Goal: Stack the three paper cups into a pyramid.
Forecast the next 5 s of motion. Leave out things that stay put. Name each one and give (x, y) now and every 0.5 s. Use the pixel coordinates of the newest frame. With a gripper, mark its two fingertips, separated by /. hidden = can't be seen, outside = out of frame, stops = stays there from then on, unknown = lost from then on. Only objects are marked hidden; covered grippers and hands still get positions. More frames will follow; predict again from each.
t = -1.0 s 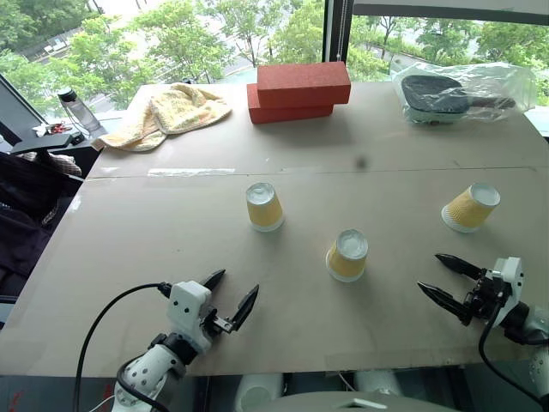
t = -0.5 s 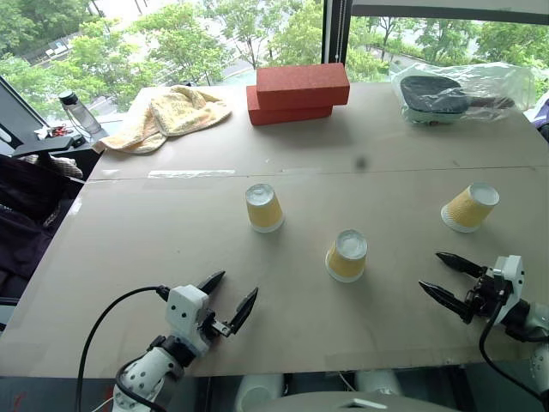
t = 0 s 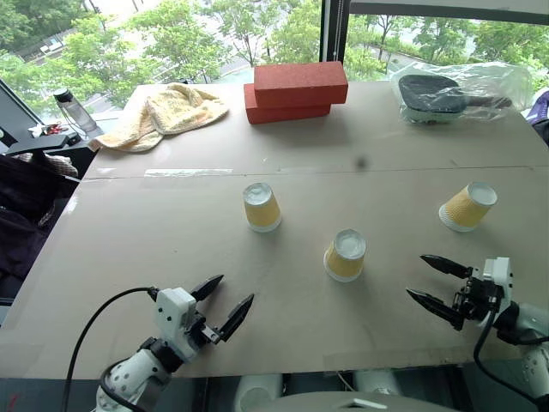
yellow paper cup: (347, 256) (347, 256) (346, 257) (353, 251) (371, 236) (382, 227) stops
yellow paper cup: (263, 207) (263, 207) (263, 207) (263, 207) (263, 207) (263, 206) (263, 202) (270, 202) (304, 213) (338, 224) (344, 227)
left gripper: (224, 275)/(254, 294) (215, 239)/(227, 285) (224, 239)/(235, 287) (229, 235)/(240, 283) (233, 228)/(245, 275) (230, 207)/(251, 246) (240, 191)/(266, 217) (258, 182)/(284, 200) (297, 193)/(318, 212) (337, 203)/(353, 225) (348, 202)/(367, 233)
right gripper: (420, 257)/(406, 289) (362, 233)/(347, 272) (346, 231)/(334, 262) (351, 222)/(337, 249) (379, 201)/(358, 226) (404, 187)/(379, 216) (411, 205)/(393, 243) (417, 217)/(402, 258) (425, 220)/(407, 261) (432, 223)/(412, 263) (437, 227)/(417, 267)

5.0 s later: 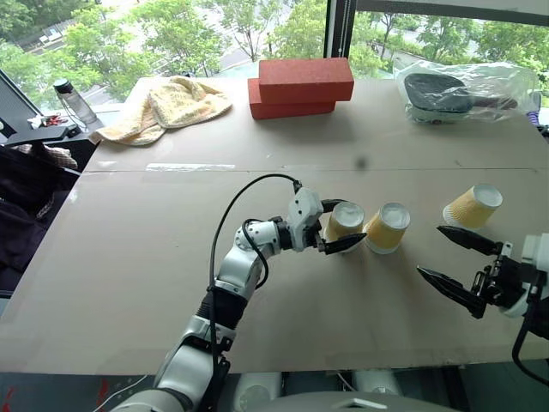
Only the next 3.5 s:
yellow paper cup: (469, 208) (469, 208) (469, 208) (470, 203) (471, 202) (447, 179) (400, 185) (381, 198)
left gripper: (348, 202)/(367, 233) (320, 128)/(341, 170) (261, 181)/(273, 225) (268, 179)/(281, 226) (272, 177)/(284, 226) (267, 197)/(277, 244) (267, 203)/(275, 251) (269, 200)/(277, 249)
right gripper: (437, 227)/(417, 267) (483, 221)/(447, 242) (509, 192)/(468, 198) (494, 185)/(455, 191) (488, 184)/(458, 188) (463, 159)/(434, 169) (412, 158)/(383, 183) (388, 167)/(362, 201)

